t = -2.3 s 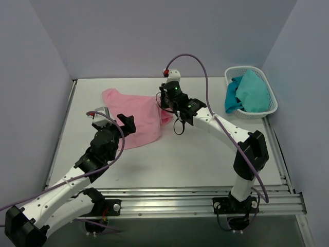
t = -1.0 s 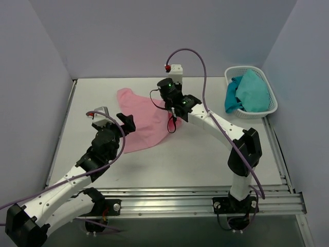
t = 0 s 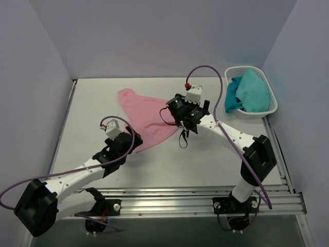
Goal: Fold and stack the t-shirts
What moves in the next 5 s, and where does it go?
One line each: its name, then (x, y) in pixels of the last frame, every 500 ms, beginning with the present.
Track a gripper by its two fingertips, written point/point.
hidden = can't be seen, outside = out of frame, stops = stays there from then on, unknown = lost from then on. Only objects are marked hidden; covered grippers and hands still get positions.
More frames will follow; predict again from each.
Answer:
pink t-shirt: (149, 119) (150, 119) (151, 118) (152, 115) (154, 113) (155, 112) (156, 106) (157, 103) (155, 110) (158, 117) (166, 116)
robot's left gripper: (126, 143)/(140, 135) (127, 154)/(139, 144) (144, 144)/(145, 143) (150, 105)/(150, 105) (148, 72)/(148, 72) (144, 73)/(144, 73) (149, 64)/(149, 64) (152, 59)/(152, 59) (151, 63)/(151, 63) (150, 65)/(150, 65) (149, 61)/(149, 61)
robot's right gripper: (184, 108)/(202, 113) (191, 108)/(210, 114) (194, 110)/(213, 116) (189, 114)/(208, 119) (185, 118)/(205, 122) (147, 134)/(167, 133) (120, 129)/(137, 125) (107, 129)/(123, 123) (111, 111)/(127, 108) (139, 116)/(154, 115) (147, 126)/(164, 126)

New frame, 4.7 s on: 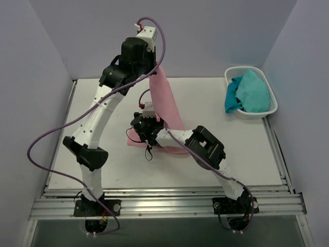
pink t-shirt: (162, 118) (166, 115) (167, 112) (158, 109) (154, 108) stops
robot's left gripper: (155, 63)/(155, 63) (135, 63)/(135, 63) (125, 58)/(125, 58) (108, 78)/(108, 78) (120, 92)/(120, 92) (120, 103)/(120, 103) stops
robot's right gripper: (145, 119)/(161, 119) (149, 135)/(165, 134) (175, 138)/(191, 140) (204, 112)/(219, 120) (162, 127)/(179, 129) (160, 116)/(176, 118) (152, 123)/(166, 123) (156, 120)/(171, 121) (161, 119)/(174, 120) (160, 121)/(168, 122) (161, 121)/(161, 121)

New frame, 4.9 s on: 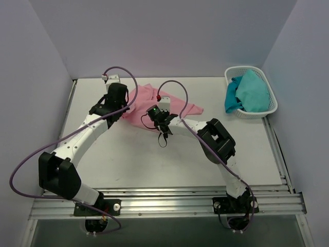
pink t-shirt: (154, 108) (156, 108) (160, 135) (160, 162) (159, 151) (161, 132) (158, 123) stops
robot's left gripper: (121, 105)/(121, 105) (121, 103)/(121, 103) (78, 112)/(78, 112) (98, 94)/(98, 94) (136, 96)/(136, 96) (126, 87)/(127, 87) (112, 76)/(126, 71) (111, 115)/(127, 107) (107, 165)/(119, 153) (109, 177)/(119, 167) (124, 174)/(130, 168)
robot's right gripper: (161, 121)/(161, 121) (170, 115)/(170, 115) (228, 105)/(228, 105) (215, 101)/(215, 101) (202, 103)/(202, 103) (206, 88)/(206, 88) (205, 73)/(219, 80) (196, 106)/(213, 113) (193, 130)/(209, 138) (195, 129)/(212, 137) (193, 127)/(210, 134)

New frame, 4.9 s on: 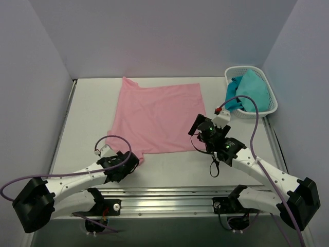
pink t-shirt: (157, 123) (157, 123) (158, 123) (159, 122) (160, 121) (168, 124) (175, 128) (164, 129) (162, 138) (160, 127) (158, 120)
robot's left gripper: (122, 175)/(130, 167) (128, 169)/(128, 169) (126, 159)/(126, 159) (126, 155)/(126, 155) (126, 155)/(126, 155) (116, 138)/(116, 138) (83, 99)/(83, 99) (85, 76)/(85, 76) (113, 96)/(113, 96) (120, 77)/(131, 72) (108, 70)/(122, 63)
robot's right gripper: (193, 127)/(210, 134) (197, 136)/(212, 144) (198, 136)/(212, 145) (201, 141)/(214, 151) (207, 144)/(207, 144) (223, 116)/(223, 116) (255, 94)/(255, 94) (235, 67)/(235, 67) (207, 95)/(207, 95) (200, 88)/(211, 96) (203, 66)/(216, 77)

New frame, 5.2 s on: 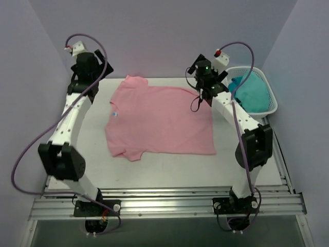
robot's left gripper: (94, 75)/(109, 65) (114, 155)/(129, 146) (118, 163)/(127, 156) (120, 161)/(129, 154) (125, 157)/(128, 155) (130, 150)/(130, 150) (122, 151)/(138, 143) (116, 169)/(133, 161) (125, 166)/(128, 164) (124, 167)/(129, 163) (123, 167)/(130, 162)
robot's right gripper: (196, 67)/(211, 77) (192, 116)/(208, 124) (195, 119)/(211, 127) (191, 124)/(207, 131) (190, 123)/(207, 130) (190, 123)/(207, 130) (190, 123)/(207, 130) (190, 124)/(206, 131) stops

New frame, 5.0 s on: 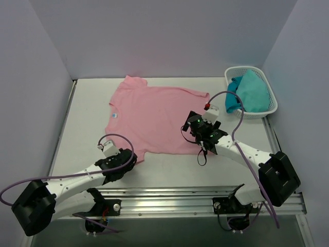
robot's left gripper: (123, 167)/(130, 162) (123, 164)/(131, 159) (132, 157)/(132, 157) (122, 163)/(122, 163) (108, 174)/(123, 163) (110, 173)/(126, 163) (118, 169)/(125, 165) (121, 166)/(122, 166) (121, 162)/(121, 162) (119, 158)/(119, 158) (122, 155)/(122, 155)
robot's right gripper: (188, 125)/(204, 131) (187, 125)/(203, 132) (188, 123)/(204, 130) (185, 126)/(202, 132) (189, 127)/(205, 133) (199, 138)/(215, 146) (202, 146)/(216, 156) (209, 149)/(209, 149) (210, 148)/(210, 148) (212, 141)/(212, 141) (213, 141)/(213, 141)

